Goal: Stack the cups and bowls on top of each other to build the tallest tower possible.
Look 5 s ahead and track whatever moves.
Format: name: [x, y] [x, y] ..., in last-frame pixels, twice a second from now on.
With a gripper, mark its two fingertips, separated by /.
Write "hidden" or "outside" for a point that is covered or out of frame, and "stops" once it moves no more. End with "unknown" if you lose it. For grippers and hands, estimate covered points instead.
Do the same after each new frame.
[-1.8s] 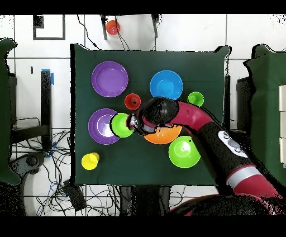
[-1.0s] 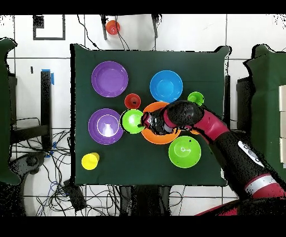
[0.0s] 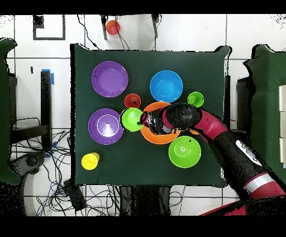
small green bowl: [133, 119] [130, 119] [129, 118] [128, 118] [128, 119] [126, 123] [122, 129] [121, 125] [123, 114] [127, 106] [132, 100]
gripper: [140, 124]/[140, 124] [137, 124]/[137, 124] [136, 123]/[136, 123] [135, 122]/[135, 122] [135, 122]/[135, 122] [134, 127]/[134, 127] [131, 132]/[131, 132] [128, 129]/[128, 129] [131, 118]/[131, 118] [135, 111]/[135, 111] [140, 105]/[140, 105]

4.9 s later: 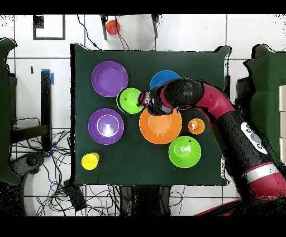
small green bowl: [132, 101] [132, 100] [134, 99] [133, 102] [130, 109] [128, 111] [127, 111] [125, 114] [126, 114] [131, 112] [138, 106]
gripper: [140, 106]/[140, 106] [140, 105]/[140, 105] [142, 103]/[142, 103] [141, 105]/[141, 105] [137, 113]/[137, 113] [136, 114]/[136, 114] [136, 114]/[136, 114] [132, 117]/[132, 117] [131, 117]/[131, 117] [138, 117]/[138, 117] [146, 112]/[146, 112]

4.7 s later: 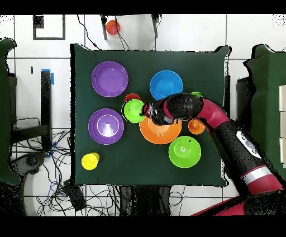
small green bowl: [135, 111] [141, 103] [144, 97] [141, 102] [137, 105] [135, 109] [133, 113] [132, 112] [132, 109] [133, 106] [137, 104]
gripper: [141, 116]/[141, 116] [147, 108]/[147, 108] [150, 103]/[150, 103] [147, 107]/[147, 107] [144, 110]/[144, 110] [142, 112]/[142, 112] [140, 116]/[140, 116] [140, 118]/[140, 118] [140, 111]/[140, 111] [140, 110]/[140, 110] [143, 107]/[143, 107]

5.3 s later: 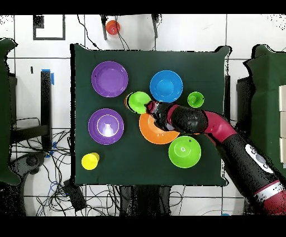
small green bowl: [140, 102] [142, 107] [140, 110] [129, 116] [117, 119] [113, 119] [116, 119] [122, 125] [128, 124] [130, 114] [131, 100]
large orange bowl: [160, 123] [160, 123] [160, 123] [157, 121] [154, 120] stops
gripper: [147, 106]/[147, 106] [149, 110]/[149, 110] [147, 113]/[147, 113] [142, 116]/[142, 116] [125, 123]/[125, 123] [120, 122]/[120, 122] [124, 122]/[124, 122] [130, 130]/[130, 130] [135, 130]/[135, 130] [139, 120]/[139, 120] [142, 107]/[142, 107]

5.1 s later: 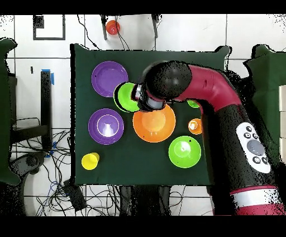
small green bowl: [131, 97] [129, 87] [135, 86] [142, 89] [143, 94] [141, 96] [139, 94] [137, 95] [136, 99] [138, 109] [139, 114]
gripper: [142, 101]/[142, 101] [138, 89]/[138, 89] [146, 89]/[146, 89] [153, 94]/[153, 94] [152, 99]/[152, 99] [149, 101]/[149, 101] [147, 98]/[147, 98] [145, 98]/[145, 98] [144, 103]/[144, 103] [145, 112]/[145, 112] [148, 119]/[148, 119]

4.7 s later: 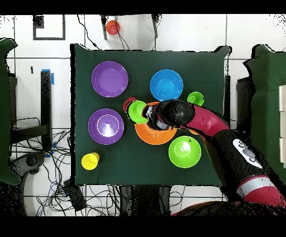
small green bowl: [139, 112] [139, 115] [137, 116] [132, 113] [129, 110] [126, 110] [125, 110] [125, 109] [127, 105] [129, 102] [130, 103]
gripper: [147, 116]/[147, 116] [149, 119]/[149, 119] [146, 119]/[146, 119] [139, 118]/[139, 118] [136, 116]/[136, 116] [132, 116]/[132, 116] [133, 116]/[133, 116] [132, 116]/[132, 116] [134, 110]/[134, 110] [136, 108]/[136, 108] [137, 109]/[137, 109]

